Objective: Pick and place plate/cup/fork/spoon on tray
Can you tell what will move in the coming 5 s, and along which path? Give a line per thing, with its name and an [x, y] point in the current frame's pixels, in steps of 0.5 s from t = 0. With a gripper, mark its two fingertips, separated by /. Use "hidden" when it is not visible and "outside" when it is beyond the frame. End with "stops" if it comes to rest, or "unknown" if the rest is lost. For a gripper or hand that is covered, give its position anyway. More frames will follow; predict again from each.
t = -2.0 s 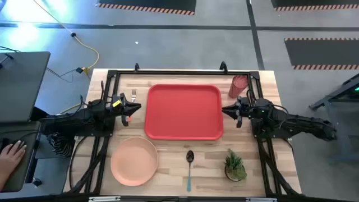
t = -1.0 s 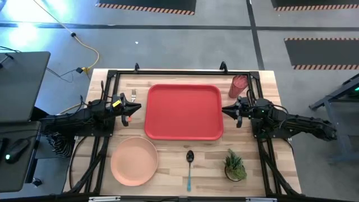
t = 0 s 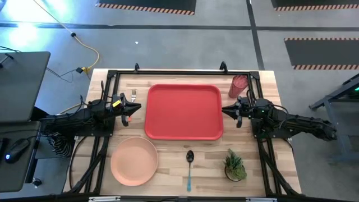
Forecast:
robot's left gripper: [141, 105]/[141, 106] [141, 105]/[141, 106] [141, 105]/[141, 106] [141, 105]/[141, 106] [141, 104]/[141, 105] [137, 98]/[137, 99] [127, 90]/[127, 91] [125, 84]/[125, 86] [126, 76]/[128, 78] [128, 78]/[131, 79] [130, 88]/[134, 88]
robot's right gripper: [222, 110]/[222, 109] [222, 110]/[222, 109] [222, 110]/[222, 109] [222, 110]/[222, 109] [222, 110]/[222, 109] [222, 110]/[222, 109] [222, 110]/[222, 108] [222, 109]/[222, 107] [223, 107]/[223, 105] [227, 103]/[226, 101] [227, 100]/[227, 99]

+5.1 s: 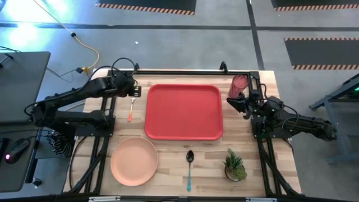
fork with orange handle: [132, 105] [132, 105] [132, 105] [132, 105] [132, 105] [132, 105] [134, 104] [145, 98] [152, 98] [156, 103] [157, 105]
robot's left gripper: [130, 89]/[133, 90] [129, 96]/[133, 97] [129, 102]/[132, 102] [129, 103]/[133, 103] [129, 104]/[132, 105] [132, 104]/[132, 104] [134, 104]/[134, 104] [143, 96]/[143, 96] [158, 92]/[159, 92] [156, 99]/[156, 99] [155, 95]/[155, 95]

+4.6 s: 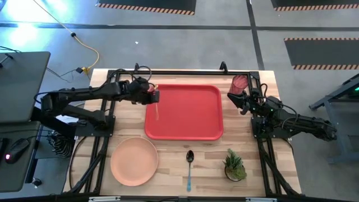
fork with orange handle: [156, 104] [157, 105] [157, 107] [157, 109] [157, 112] stops
robot's left gripper: [156, 100]/[157, 100] [155, 95]/[156, 95] [157, 103]/[158, 103] [157, 107]/[158, 107] [156, 110]/[157, 110] [156, 110]/[157, 110] [156, 110]/[157, 110] [155, 110]/[158, 110] [157, 104]/[159, 105] [154, 96]/[156, 97] [153, 94]/[155, 96]
robot's right gripper: [228, 95]/[227, 94] [226, 96]/[226, 95] [226, 96]/[226, 95] [226, 96]/[226, 95] [226, 96]/[226, 96] [226, 97]/[226, 96] [226, 97]/[226, 96] [226, 97]/[226, 96] [231, 91]/[231, 90] [236, 84]/[238, 83] [236, 85]/[239, 83]

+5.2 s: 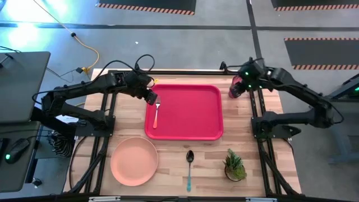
translucent red cup: [238, 86] [238, 87] [239, 87] [239, 88] [231, 75] [220, 80] [216, 86] [213, 90] [211, 93] stops
robot's right gripper: [234, 87]/[238, 85] [232, 87]/[236, 85] [231, 88]/[235, 86] [234, 87]/[234, 87] [230, 74]/[230, 74] [220, 79]/[220, 79] [212, 91]/[212, 91] [210, 94]/[210, 94] [208, 94]/[208, 94] stops

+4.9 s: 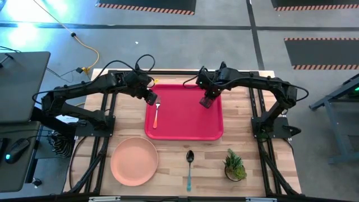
round peach plate: [134, 161] [134, 161] [134, 161] [134, 161] [134, 161] [134, 161] [134, 161] [134, 161] [134, 161] [134, 161] [141, 158]
robot's left gripper: [153, 94]/[155, 96] [153, 94]/[155, 96] [153, 94]/[155, 96] [148, 99]/[151, 102] [139, 119]/[140, 123] [131, 131]/[131, 136] [129, 134]/[129, 139] [129, 135]/[129, 140] [132, 136]/[132, 141] [131, 137]/[132, 140] [131, 141]/[131, 141]
robot's right gripper: [208, 96]/[208, 96] [207, 96]/[208, 94] [204, 90]/[206, 88] [198, 84]/[200, 82] [195, 86]/[197, 84] stops

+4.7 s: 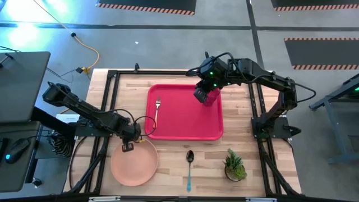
round peach plate: [134, 161] [145, 155] [156, 149] [167, 141] [178, 121] [186, 105] [183, 107] [183, 110] [185, 111] stops
robot's left gripper: [132, 139]/[132, 139] [132, 142]/[132, 142] [138, 142]/[138, 142] [154, 121]/[154, 121] [163, 97]/[163, 97] [169, 92]/[169, 92] [165, 96]/[165, 96] [165, 99]/[165, 99] [167, 101]/[167, 101] stops
robot's right gripper: [195, 88]/[196, 86] [195, 88]/[196, 86] [194, 88]/[196, 85] [195, 86]/[196, 84] [198, 66]/[200, 64] [205, 62]/[208, 59] [207, 64]/[209, 61] stops

